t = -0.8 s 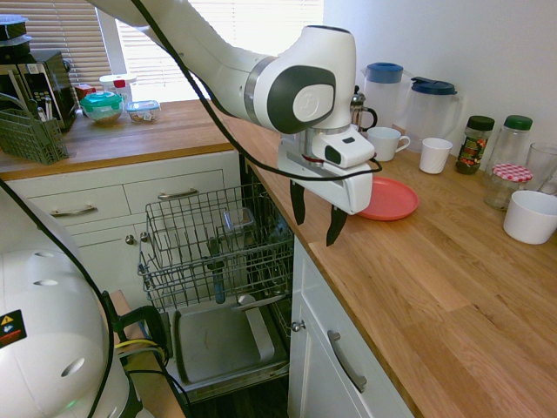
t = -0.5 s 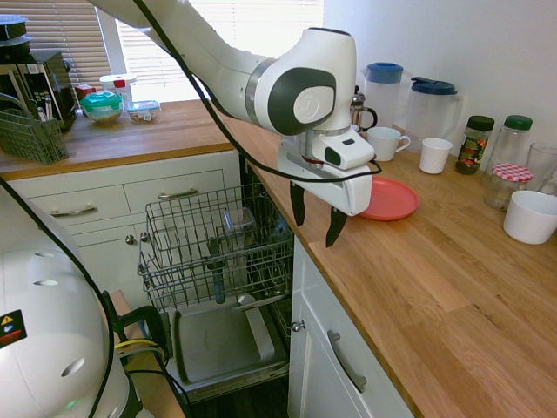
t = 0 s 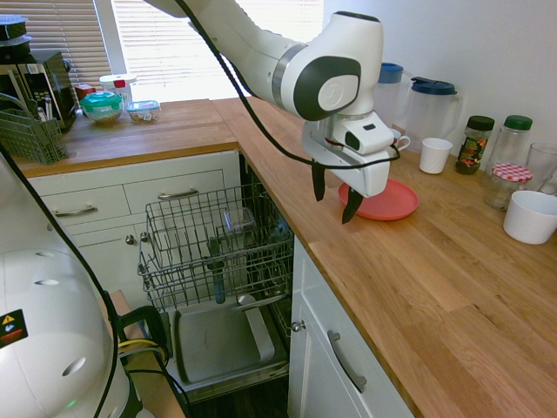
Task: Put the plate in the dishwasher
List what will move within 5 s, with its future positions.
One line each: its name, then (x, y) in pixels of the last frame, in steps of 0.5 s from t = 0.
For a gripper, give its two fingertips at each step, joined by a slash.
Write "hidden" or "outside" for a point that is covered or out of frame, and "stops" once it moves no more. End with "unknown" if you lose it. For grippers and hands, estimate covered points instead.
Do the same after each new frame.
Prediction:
red plastic plate: (379, 199) (379, 199) (379, 199) (379, 199) (379, 199) (379, 199) (377, 197) (376, 195) (373, 176) (349, 150) (307, 141)
gripper: (345, 220)/(320, 200) (363, 224)/(343, 200) (383, 221)/(369, 193) (393, 224)/(382, 195) (399, 231)/(389, 202) (398, 230)/(388, 202) (395, 226)/(388, 202) (394, 219)/(391, 212) (397, 196)/(397, 196) (376, 145)/(376, 145) (318, 115)/(318, 115)

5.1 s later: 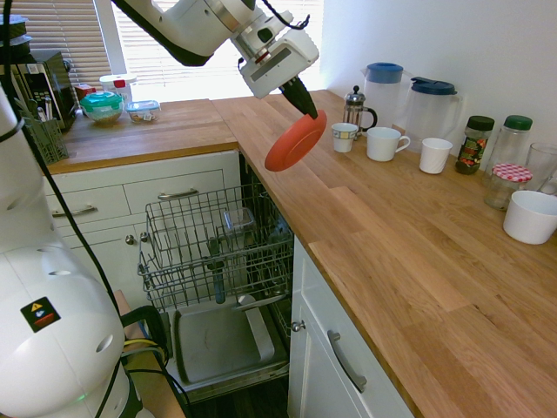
red plastic plate: (296, 140) (284, 142) (241, 145) (216, 161) (208, 169) (204, 184) (201, 200) (199, 215) (200, 221) (202, 227) (200, 228)
gripper: (314, 115)/(314, 115) (300, 118)/(300, 118) (246, 108)/(246, 108) (213, 123)/(213, 123) (206, 133)/(206, 133) (194, 156)/(194, 156) (193, 177)/(193, 177) (195, 186)/(195, 186) (196, 197)/(196, 197) (198, 200)/(198, 200) (197, 200)/(196, 202)

